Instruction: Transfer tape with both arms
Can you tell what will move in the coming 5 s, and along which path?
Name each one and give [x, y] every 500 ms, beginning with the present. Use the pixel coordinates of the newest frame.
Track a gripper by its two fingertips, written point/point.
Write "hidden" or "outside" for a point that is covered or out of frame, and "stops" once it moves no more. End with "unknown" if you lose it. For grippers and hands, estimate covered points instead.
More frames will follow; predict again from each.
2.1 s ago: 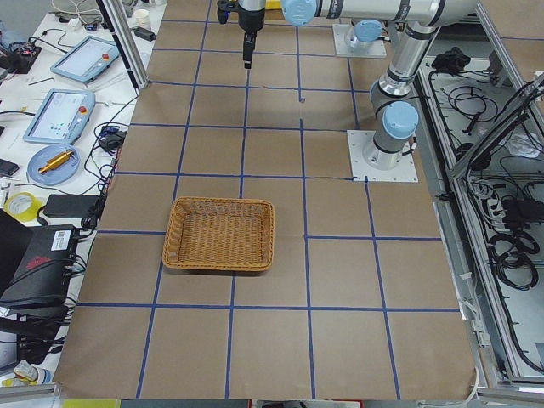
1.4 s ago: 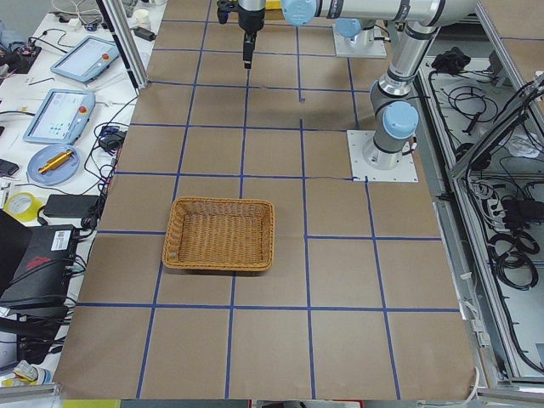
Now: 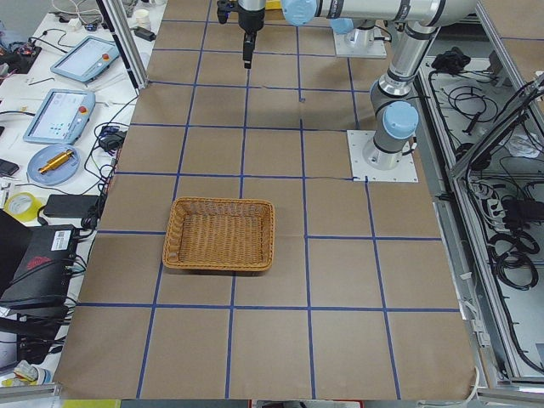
yellow tape roll: hidden hidden hidden hidden hidden hidden [248, 67] [248, 76] [249, 82] stops
robot's right gripper: outside outside outside outside [249, 15]/[250, 13] [245, 54]/[246, 51] [244, 80]/[245, 77] [246, 90]/[248, 87] [243, 87]/[248, 79] [240, 58]/[247, 47] [247, 16]/[251, 5]

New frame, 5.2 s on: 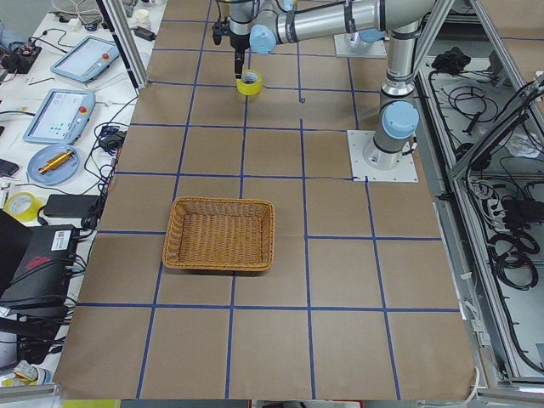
yellow tape roll: [249, 82] [249, 82] [249, 82] [243, 83] [230, 84] [225, 121] [224, 183] [222, 212] [221, 225] [219, 235] [219, 235]
robot's left gripper: [239, 79]/[240, 63] [242, 88]/[244, 74] [246, 97]/[248, 86] [248, 92]/[248, 89] [231, 91]/[231, 88] [218, 132]/[219, 128] [223, 202]/[225, 197] [215, 238]/[217, 233] [214, 246]/[216, 240] [210, 238]/[217, 219] [211, 155]/[220, 132]
robot's right gripper: [252, 3]/outside outside outside stops

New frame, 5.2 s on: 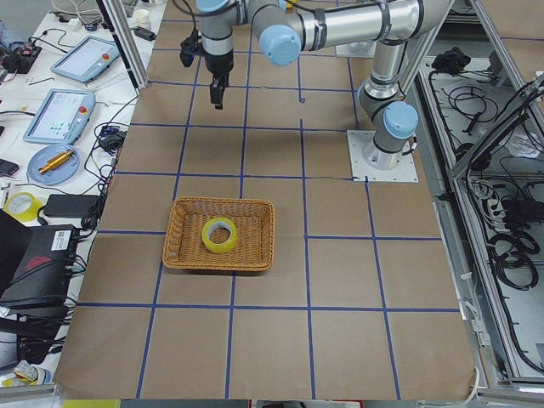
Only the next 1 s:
robot's left gripper: [220, 110]/[225, 89] [247, 68]/[249, 50] [251, 71]/[252, 53]

